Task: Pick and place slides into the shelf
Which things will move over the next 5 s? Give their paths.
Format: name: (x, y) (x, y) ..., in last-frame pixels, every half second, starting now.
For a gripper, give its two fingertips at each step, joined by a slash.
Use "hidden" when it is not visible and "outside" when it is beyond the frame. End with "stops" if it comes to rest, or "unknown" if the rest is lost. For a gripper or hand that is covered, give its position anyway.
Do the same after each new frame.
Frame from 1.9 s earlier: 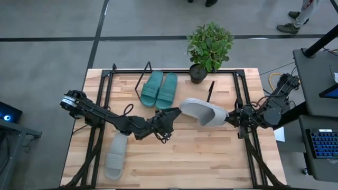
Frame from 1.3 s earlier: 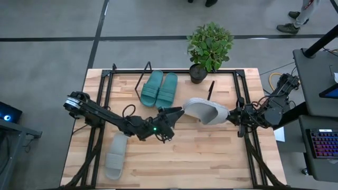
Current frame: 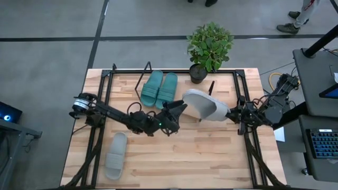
light gray slide: (207, 106) (207, 106) (203, 108) (202, 106) (201, 105) (201, 104) (204, 109) (204, 122) (200, 114) (198, 115) (195, 122)
robot's left gripper: (186, 104)/(184, 101) (188, 101)/(186, 97) (187, 99)/(185, 95) (185, 96)/(185, 95) (180, 90)/(180, 90) (180, 93)/(180, 94) (184, 99)/(184, 99) (186, 106)/(186, 107) (184, 113)/(184, 115) (180, 113)/(180, 114) (176, 118)/(176, 119)
robot's right gripper: (221, 112)/(221, 112) (222, 113)/(222, 112) (219, 117)/(219, 116) (218, 119)/(218, 118) (220, 119)/(220, 115) (224, 114)/(225, 108) (227, 110)/(227, 105) (227, 118)/(228, 112) (231, 138)/(232, 136) (227, 158)/(228, 156) (219, 149)/(224, 142)

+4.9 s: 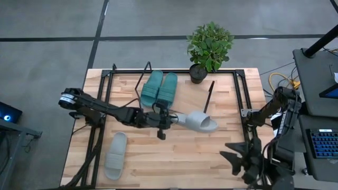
light gray slide: (195, 121) (193, 124) (191, 122) (190, 121) (191, 122) (191, 122) (191, 121) (192, 119) (197, 118) (199, 127) (196, 148)
robot's left gripper: (177, 118)/(177, 119) (175, 118)/(175, 119) (172, 117)/(172, 119) (173, 118)/(173, 119) (173, 117)/(173, 119) (173, 117)/(173, 118) (173, 117)/(173, 118) (165, 112)/(165, 117) (153, 121)/(152, 126) stops
robot's right gripper: (221, 152)/(225, 145) (209, 149)/(211, 141) (209, 140)/(210, 132) (208, 136)/(209, 127) (207, 138)/(207, 128) (206, 137)/(205, 128) (203, 132)/(202, 127) (207, 123)/(207, 122) (216, 120)/(216, 119) (209, 139)/(209, 138) (212, 146)/(212, 146)

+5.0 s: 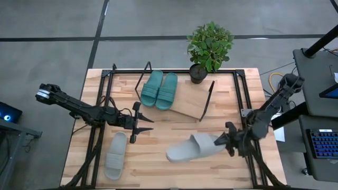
light gray slide: (196, 148) (200, 146) (195, 134) (196, 131) (196, 128) (196, 129) (196, 130) (196, 130) (196, 130) (196, 130) (192, 120)
robot's left gripper: (154, 123)/(153, 128) (155, 129)/(154, 134) (165, 132)/(165, 137) (169, 134)/(169, 139) (168, 138)/(168, 143) (168, 132)/(169, 139) (167, 125)/(169, 135) (172, 131)/(172, 142) (177, 130)/(178, 141) (178, 134)/(178, 135) (175, 126)/(175, 127)
robot's right gripper: (212, 146)/(212, 146) (215, 140)/(215, 139) (211, 132)/(211, 132) (211, 130)/(211, 130) (210, 127)/(210, 127) (210, 128)/(210, 127) (211, 129)/(211, 129) (211, 129)/(211, 129) (211, 129)/(211, 129) (211, 129)/(211, 129) (212, 122)/(212, 118)

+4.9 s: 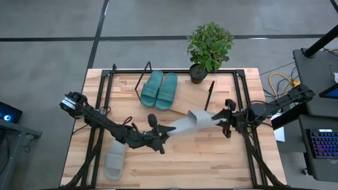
light gray slide: (193, 122) (186, 109) (184, 102) (186, 98) (189, 95) (188, 96) (188, 98) (189, 100) stops
robot's left gripper: (176, 128)/(176, 129) (169, 117)/(169, 118) (174, 111)/(175, 112) (180, 105)/(181, 106) (184, 107)/(185, 107) (183, 105)/(183, 106) (184, 106)/(185, 108) (187, 110)/(189, 115) (187, 113)/(188, 122) (185, 98)/(185, 106) (186, 91)/(186, 99)

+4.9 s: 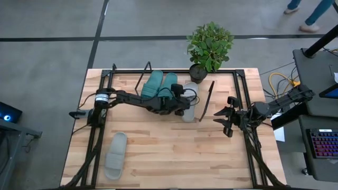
light gray slide: (189, 101) (188, 100) (187, 98) (186, 95) (184, 94) (183, 95) (183, 92) stops
robot's left gripper: (185, 91)/(186, 99) (185, 88)/(185, 94) (185, 91)/(185, 91) (182, 86)/(182, 86) (181, 87)/(181, 87) (178, 87)/(178, 87) (178, 84)/(178, 84) stops

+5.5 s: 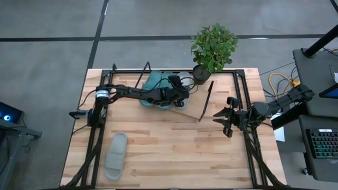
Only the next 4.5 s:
robot's left gripper: (182, 83)/(184, 89) (179, 97)/(180, 106) (161, 122)/(162, 132) (153, 132)/(154, 142) (143, 140)/(144, 150) (126, 135)/(129, 143) (123, 141)/(125, 146) (122, 150)/(124, 155) (119, 152)/(122, 157) (117, 155)/(120, 161)

